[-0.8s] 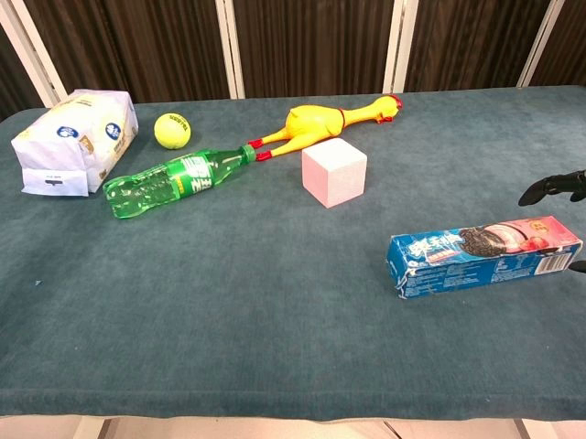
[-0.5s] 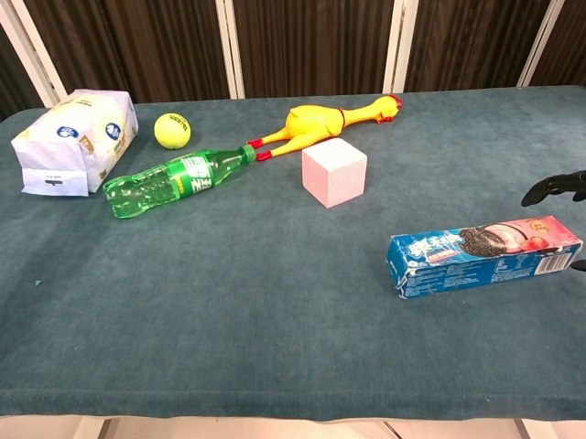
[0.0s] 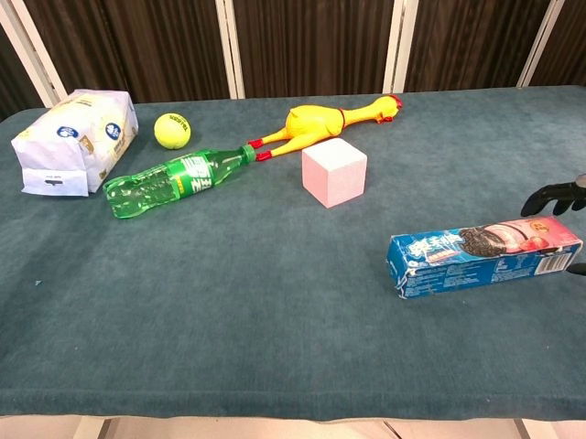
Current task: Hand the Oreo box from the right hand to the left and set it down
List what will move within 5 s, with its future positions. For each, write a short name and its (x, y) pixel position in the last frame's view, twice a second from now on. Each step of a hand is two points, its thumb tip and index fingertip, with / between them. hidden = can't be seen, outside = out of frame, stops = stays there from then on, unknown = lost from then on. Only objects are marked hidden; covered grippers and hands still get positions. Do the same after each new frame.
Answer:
blue and pink Oreo box: (484, 256) (484, 256) (457, 254) (382, 249) (311, 227) (227, 178) (206, 162) (174, 157) (146, 153) (139, 156) (114, 166)
left robot hand: outside outside outside (16, 252)/(62, 149) (44, 246)/(117, 141) (57, 253)/(128, 150) (62, 255)/(134, 156) (72, 254)/(138, 147) (85, 239)/(130, 134) (89, 233)/(124, 135) (66, 226)/(104, 141)
right robot hand: (566, 269)/(522, 215) (561, 268)/(530, 218) (538, 257)/(514, 208) (472, 231)/(448, 179) (399, 200)/(378, 143) (337, 150)/(322, 81) (319, 134)/(306, 63) (287, 125)/(276, 53) (267, 121)/(258, 46) (281, 134)/(255, 44) (358, 163)/(314, 40)

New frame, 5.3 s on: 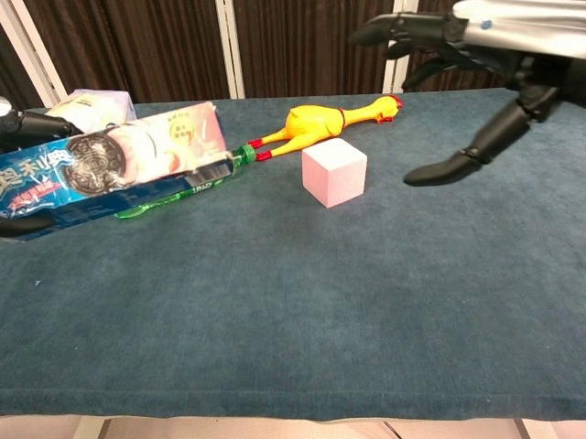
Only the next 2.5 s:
blue and pink Oreo box: (99, 172) (67, 220) (56, 254) (67, 261) stops
left robot hand: (53, 222)/(92, 145) (19, 254)/(64, 196) (11, 279)/(60, 230) (6, 271)/(72, 193) outside outside
right robot hand: (404, 180)/(350, 38) (569, 209)/(514, 71) (584, 224)/(578, 90) (584, 233)/(577, 101) outside outside

